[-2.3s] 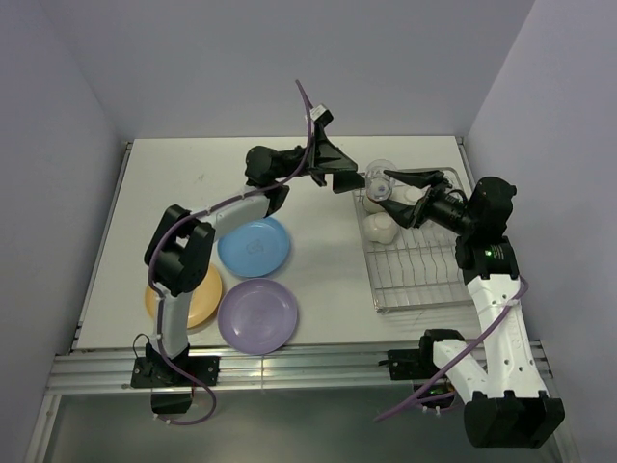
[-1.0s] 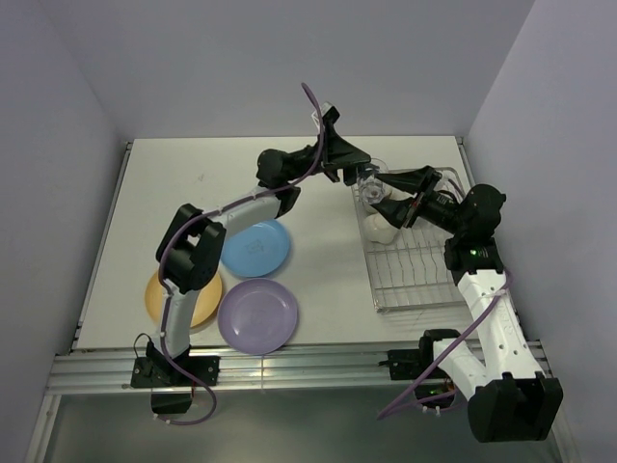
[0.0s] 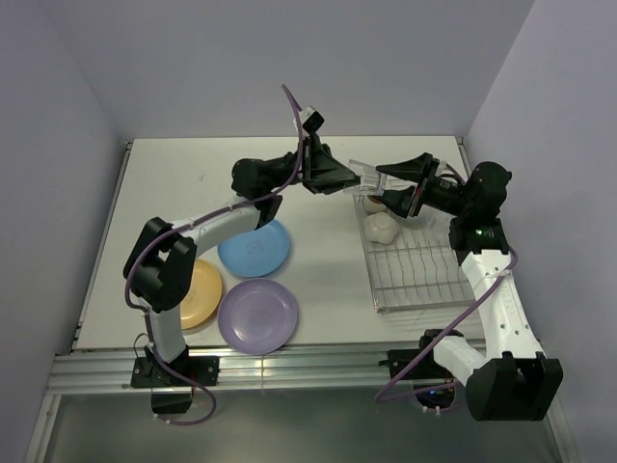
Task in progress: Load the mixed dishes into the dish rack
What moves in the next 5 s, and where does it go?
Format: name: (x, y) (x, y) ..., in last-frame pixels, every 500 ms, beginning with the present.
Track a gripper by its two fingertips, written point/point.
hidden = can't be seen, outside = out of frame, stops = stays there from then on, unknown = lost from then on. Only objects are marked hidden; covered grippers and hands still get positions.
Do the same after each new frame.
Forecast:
clear drinking glass: (366, 179) (366, 179) (366, 189) (381, 180) (421, 213) (422, 224) (419, 218) (413, 221) (411, 222) stops
robot's left gripper: (360, 180)/(356, 176) (354, 176)/(354, 176) (358, 203)/(347, 182) (330, 235)/(332, 208) (295, 209)/(315, 197) (280, 227)/(304, 216) (270, 235)/(297, 224) (265, 238)/(293, 227) (252, 236)/(282, 227) (239, 241)/(270, 236) (254, 251)/(285, 254)
robot's right gripper: (377, 168)/(369, 189) (374, 169)/(370, 192) (371, 174)/(376, 194) (387, 163)/(396, 179) (421, 211)/(438, 221) (418, 215)/(436, 222) (414, 211)/(431, 217) (408, 224)/(424, 229) (401, 221)/(423, 229) (398, 220)/(426, 230) (406, 206)/(436, 220)

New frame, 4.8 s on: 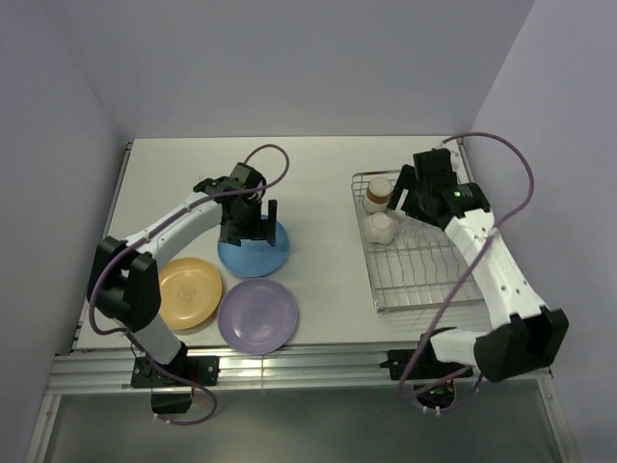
blue plate: (254, 246) (254, 246) (253, 242) (253, 239) (281, 208) (321, 157) (335, 124) (340, 128) (374, 168) (397, 227) (400, 247)
robot's left gripper: (241, 244)/(273, 244) (258, 253)/(286, 257) (266, 256)/(286, 262) (270, 253)/(270, 253) (309, 199)/(309, 199) (318, 141)/(318, 141) (298, 103)/(298, 103) (284, 122)/(284, 122) (300, 205)/(293, 176) (260, 207)/(285, 194) (252, 231)/(281, 225)
robot's right gripper: (396, 205)/(426, 217) (410, 220)/(440, 233) (415, 228)/(444, 241) (414, 229)/(443, 242) (390, 206)/(419, 216) (351, 188)/(364, 205) (368, 152)/(356, 169) (373, 129)/(372, 129) (390, 151)/(390, 153) (390, 227)/(393, 228) (393, 242)/(396, 243)

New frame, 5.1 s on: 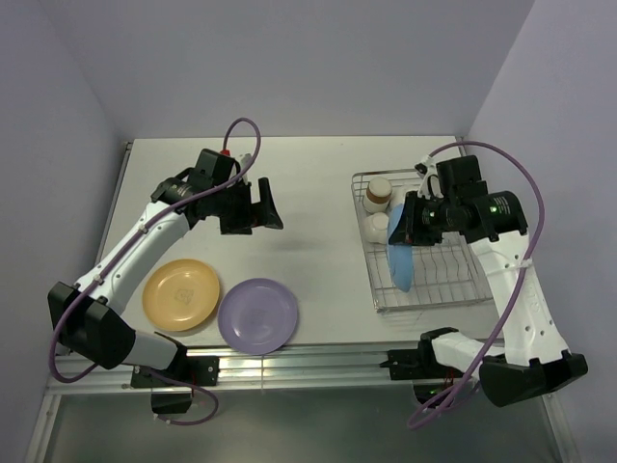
purple plate: (257, 316) (257, 316) (257, 316) (257, 316) (257, 316) (257, 315) (255, 305) (255, 306) (258, 306) (306, 293) (315, 249)
robot's left gripper: (252, 231)/(281, 225) (252, 233)/(282, 229) (249, 251)/(280, 251) (248, 257)/(278, 258) (244, 266)/(275, 271) (240, 282)/(269, 291) (242, 282)/(271, 291) (244, 260)/(274, 269) (245, 272)/(274, 280) (276, 281)/(276, 281) (288, 232)/(288, 232)
robot's right gripper: (391, 241)/(394, 242) (391, 250)/(394, 251) (389, 249)/(392, 249) (389, 239)/(417, 242) (388, 213)/(417, 218) (391, 215)/(419, 220) (392, 220)/(420, 225) (390, 219)/(418, 224) (392, 221)/(420, 225) (388, 222)/(416, 226) (378, 224)/(404, 226)

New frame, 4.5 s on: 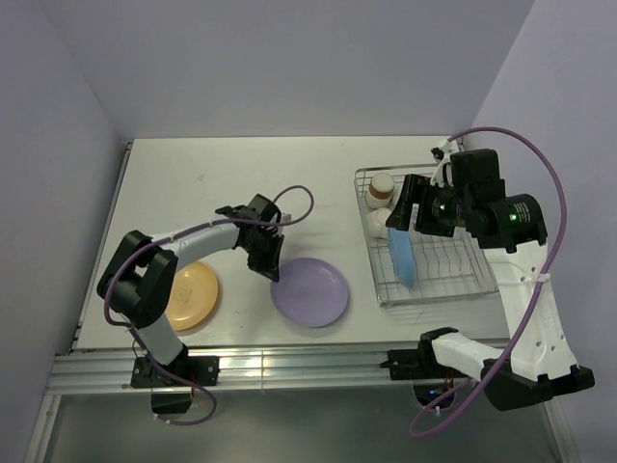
purple plate: (309, 292) (315, 245) (311, 241) (318, 244) (321, 245) (306, 241) (333, 226) (377, 233) (380, 243) (388, 241) (389, 248)
robot's left gripper: (277, 279)/(277, 279) (286, 230)/(286, 230) (275, 231)/(275, 231) (280, 236)/(280, 236) (283, 238)/(283, 238) (269, 238)/(298, 233) (235, 211)/(267, 200) (229, 224)/(261, 213) (224, 234)/(256, 225) (224, 238)/(256, 230) (219, 243)/(252, 235)
robot's right gripper: (388, 222)/(415, 226) (375, 224)/(400, 225) (299, 248)/(325, 230) (298, 272)/(317, 250) (301, 291)/(314, 268) (312, 267)/(314, 264) (313, 250)/(317, 247) (363, 245)/(367, 244) (369, 247)/(373, 247) (379, 244)/(382, 244) (380, 252)/(384, 252)

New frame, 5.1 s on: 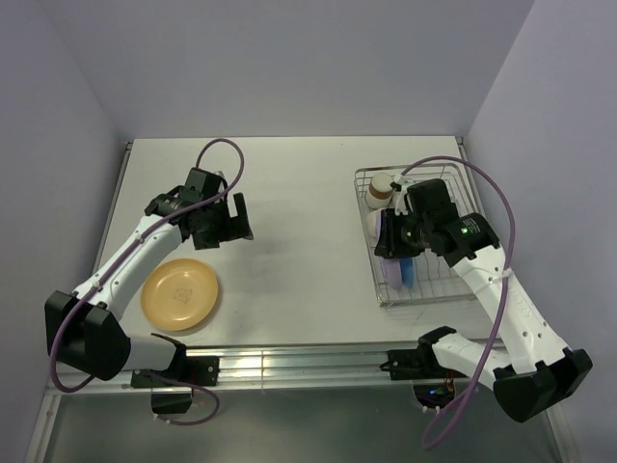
yellow plate: (179, 294) (179, 294) (179, 294) (181, 294) (207, 271) (271, 188) (278, 103) (264, 77) (270, 76) (285, 79) (343, 101)
robot's left gripper: (219, 244)/(251, 236) (209, 252)/(241, 241) (192, 286)/(220, 267) (209, 281)/(217, 276) (228, 251)/(228, 251) (275, 178)/(275, 178) (247, 93)/(247, 93) (224, 79)/(224, 79) (228, 77)/(227, 77) (251, 88)/(238, 86) (277, 182)/(270, 152)
robot's right gripper: (376, 252)/(388, 250) (368, 232)/(399, 229) (374, 210)/(407, 206) (378, 215)/(411, 212) (374, 213)/(406, 210) (355, 201)/(385, 202) (340, 153)/(350, 171) (363, 103)/(342, 130) (340, 71)/(316, 102) (314, 56)/(312, 59) (355, 78)/(354, 82)

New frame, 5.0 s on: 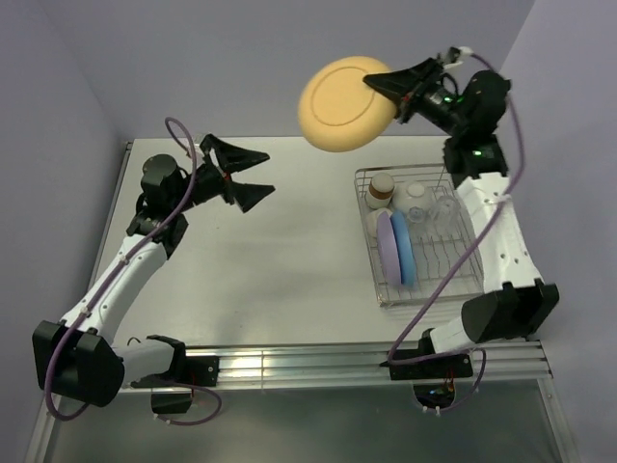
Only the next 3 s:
yellow plate: (348, 103) (420, 177) (434, 240) (425, 243) (423, 242) (421, 243) (417, 250)
robot's left gripper: (274, 186)/(269, 156) (248, 200)/(262, 174) (267, 215)/(291, 195) (269, 219)/(293, 200) (270, 222)/(293, 202) (271, 224)/(295, 205) (272, 226)/(296, 208)
robot's right gripper: (364, 78)/(363, 83) (431, 180)/(436, 182) (423, 231)/(427, 232) (412, 226)/(416, 227) (409, 229)/(414, 229) (410, 226)/(414, 227) (398, 230)/(426, 236)

